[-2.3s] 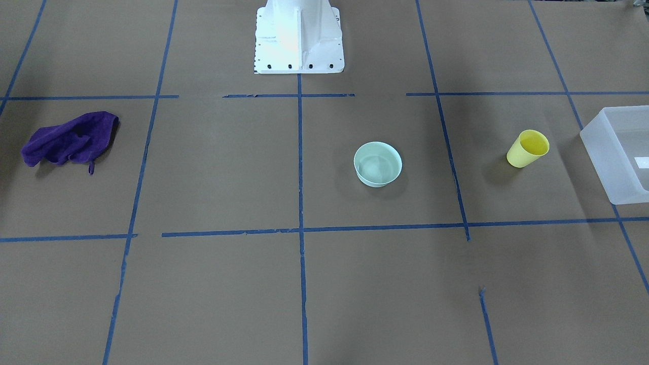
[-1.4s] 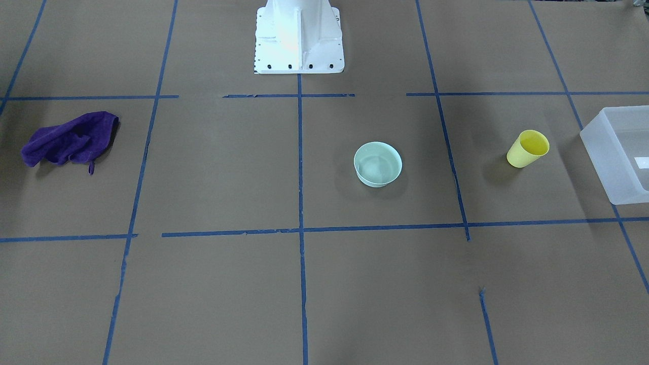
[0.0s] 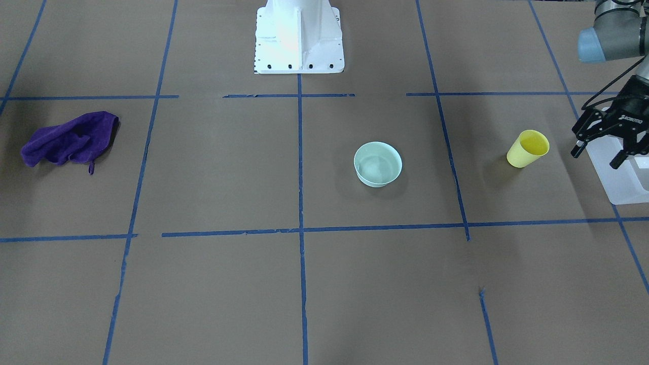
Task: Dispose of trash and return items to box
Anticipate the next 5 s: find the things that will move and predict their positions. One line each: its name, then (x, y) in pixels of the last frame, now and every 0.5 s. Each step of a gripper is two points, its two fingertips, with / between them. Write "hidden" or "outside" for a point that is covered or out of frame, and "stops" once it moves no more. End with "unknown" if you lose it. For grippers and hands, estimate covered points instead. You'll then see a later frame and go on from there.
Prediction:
yellow cup: (527, 149) (527, 149) (526, 147) (524, 144) (539, 142) (611, 143) (625, 156) (639, 170) (648, 179) stops
robot's left gripper: (613, 167)/(574, 156) (565, 157)/(543, 155) (559, 147)/(540, 144) (547, 148)/(538, 146) (549, 140)/(548, 140) outside outside outside outside outside outside
robot's right gripper: outside outside outside outside outside outside outside outside outside outside (23, 171)/outside

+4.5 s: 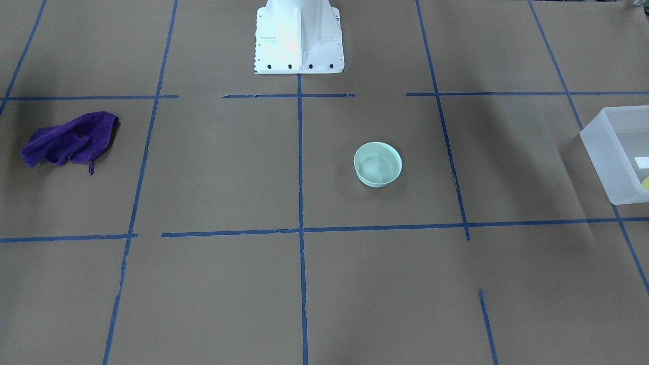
purple cloth: (71, 140) (71, 140) (71, 140) (71, 140) (72, 140) (67, 142) (25, 147) hidden hidden hidden hidden
robot's left gripper: outside outside outside outside outside outside outside outside outside outside outside/(635, 161)
robot's right gripper: outside (20, 171)/outside (26, 152)/outside (40, 154)/(9, 157) (45, 155)/(26, 156) (31, 154)/(30, 155) outside outside outside outside outside

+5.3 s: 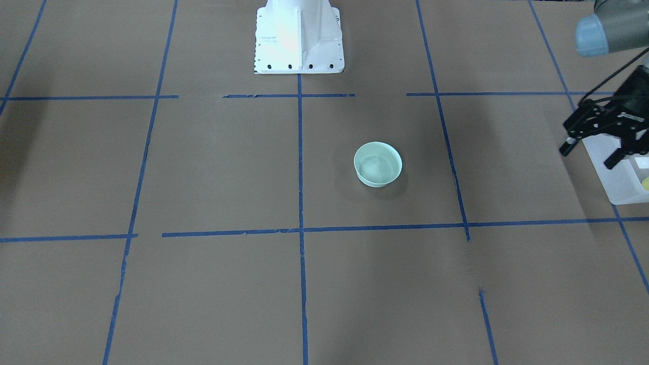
pale green bowl: (377, 164) (377, 164) (377, 164) (374, 160) (370, 155) (415, 153) (485, 153) hidden hidden hidden (640, 150)
robot's left gripper: (606, 167)/(564, 155) (481, 160)/(445, 153) (415, 153)/(394, 155) (406, 155)/(388, 157) (390, 153)/(387, 153) (408, 153)/(407, 153) (516, 154)/(515, 154) outside outside outside outside

